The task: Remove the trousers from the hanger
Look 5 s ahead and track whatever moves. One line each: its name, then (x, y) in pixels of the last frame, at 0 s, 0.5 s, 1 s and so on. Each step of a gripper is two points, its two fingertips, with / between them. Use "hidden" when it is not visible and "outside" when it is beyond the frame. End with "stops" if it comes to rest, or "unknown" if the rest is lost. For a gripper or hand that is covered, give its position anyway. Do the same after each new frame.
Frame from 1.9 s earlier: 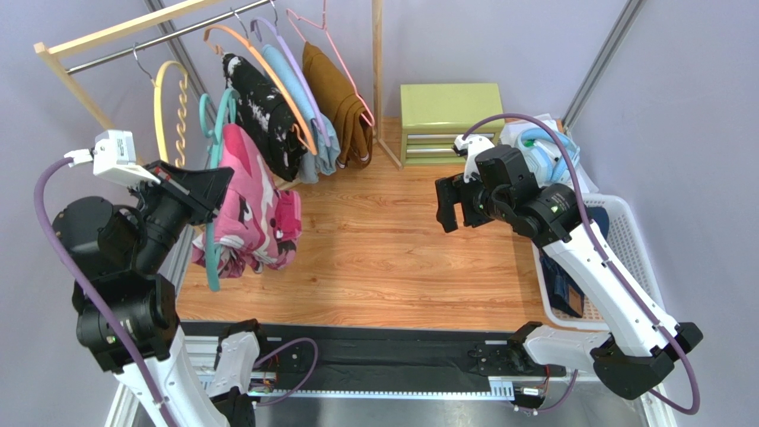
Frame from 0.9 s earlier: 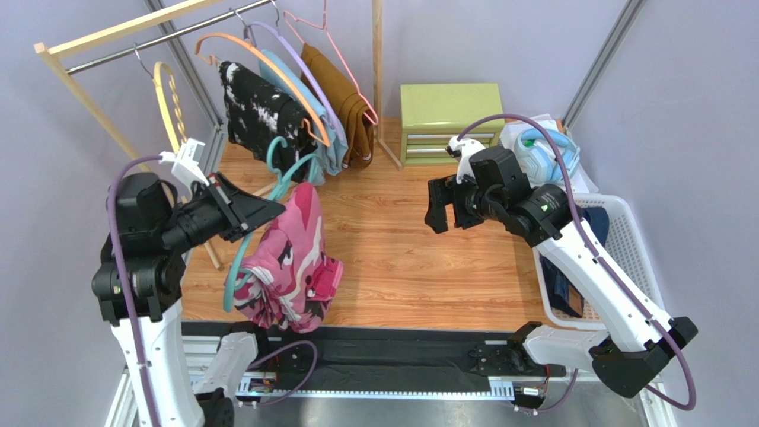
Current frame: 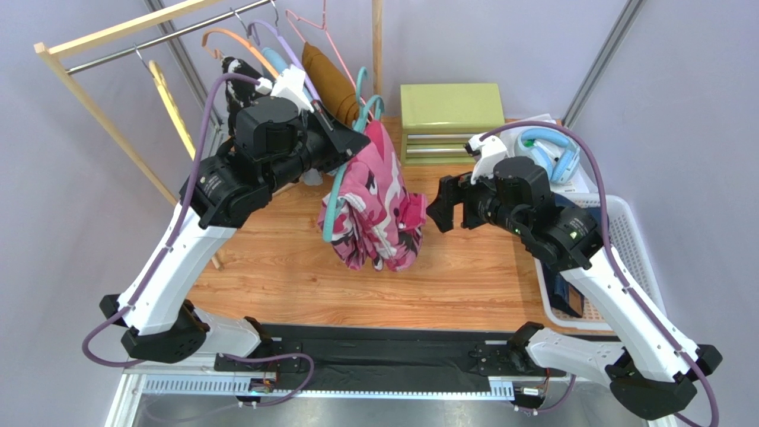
pink camouflage trousers: (374, 204) (367, 190) (370, 192) (378, 190) (372, 189) (379, 185) (381, 183) (377, 183) (378, 177) (379, 168) (387, 164)
teal hanger: (351, 154) (371, 133) (372, 131) (371, 130) (370, 128) stops
robot's left gripper: (368, 139)/(368, 139) (386, 112)/(386, 112) (388, 111)/(388, 111) (386, 108)/(386, 108) (386, 106)/(386, 106) (385, 105)/(385, 105) (386, 105)/(386, 105) (386, 105)/(386, 105) (385, 101)/(385, 101) stops
robot's right gripper: (428, 210)/(461, 198) (388, 198)/(421, 177) (381, 188)/(414, 171) (380, 186)/(415, 165) (370, 184)/(405, 162) (379, 174)/(414, 155) (386, 174)/(421, 153) (373, 172)/(407, 151) (375, 151)/(402, 140) (381, 136)/(385, 134) (395, 128)/(396, 128)

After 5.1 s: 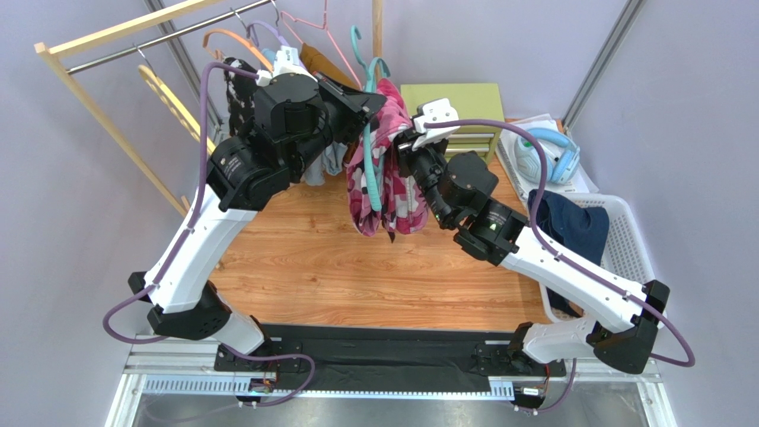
pink camouflage trousers: (388, 164) (397, 159) (420, 133) (477, 131) (572, 172) (605, 225) (634, 269) (556, 247) (551, 244) stops
teal hanger: (371, 122) (374, 130) (371, 143) (373, 153) (381, 151) (384, 125) (378, 118) (365, 99) (350, 88) (315, 91) (243, 108)
robot's left gripper: (383, 99)/(383, 99) (385, 109)/(385, 109) (383, 120)/(383, 120) (383, 143)/(383, 143) (400, 133)/(400, 133) (400, 128)/(400, 128) (380, 137)/(380, 137) (366, 121)/(366, 121) (365, 103)/(365, 103) (331, 102)/(331, 102) (259, 120)/(259, 120)
robot's right gripper: (397, 125)/(399, 125) (414, 104)/(416, 103) (448, 76)/(450, 75) (521, 57)/(524, 57) (633, 114)/(635, 114) (695, 180)/(697, 182) (660, 214)/(662, 215) (590, 194)/(591, 195) (562, 193)/(585, 201) (556, 185)/(593, 200) (521, 185)/(557, 194)

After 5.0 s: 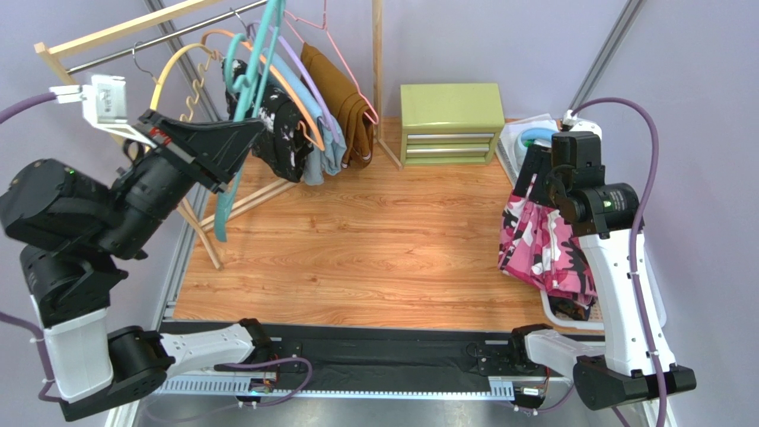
teal hanger: (247, 107) (172, 139) (212, 170) (237, 152) (244, 120) (231, 101) (229, 96) (223, 97) (224, 98) (225, 98) (233, 99)
yellow hanger: (174, 115) (174, 115) (174, 115) (174, 115) (172, 115) (170, 116) (170, 117) (172, 120) (180, 124) (188, 125) (185, 120)
robot's left gripper: (265, 120)/(265, 120) (186, 148)/(186, 148) (236, 170)/(236, 170) (258, 135)/(258, 135) (252, 101)/(252, 101) (237, 77)/(237, 77) (234, 75)/(234, 75) (226, 78)/(226, 78) (228, 85)/(228, 85) (220, 102)/(229, 85) (238, 128)/(256, 110)
robot's right gripper: (524, 185)/(560, 194) (493, 181)/(527, 186) (484, 186)/(517, 190) (480, 193)/(513, 196) (477, 195)/(510, 197) (482, 196)/(516, 198) (484, 196)/(518, 197) (484, 196)/(519, 198) (484, 196)/(519, 197) (483, 196)/(517, 198) (475, 197)/(508, 201)

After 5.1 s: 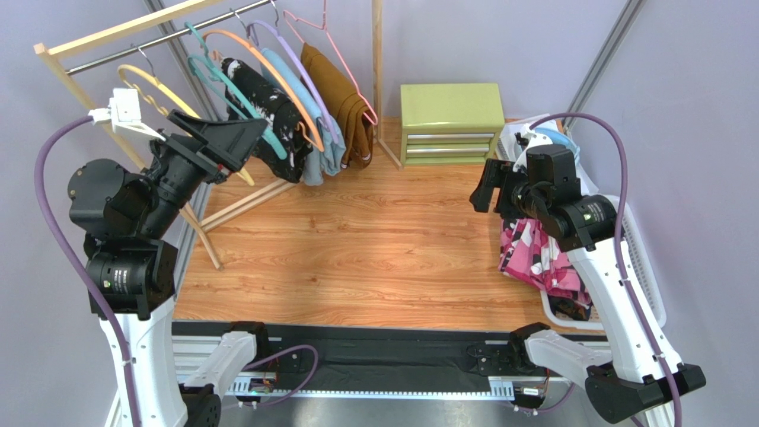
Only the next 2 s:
robot's left gripper: (248, 130)/(265, 117) (327, 184)/(333, 193) (362, 268)/(368, 276) (359, 295)/(364, 293) (348, 282)/(349, 275)
robot's right gripper: (472, 198)/(504, 202) (446, 214)/(471, 224) (424, 229)/(443, 245) (424, 268)/(436, 279) (435, 270)/(445, 283)

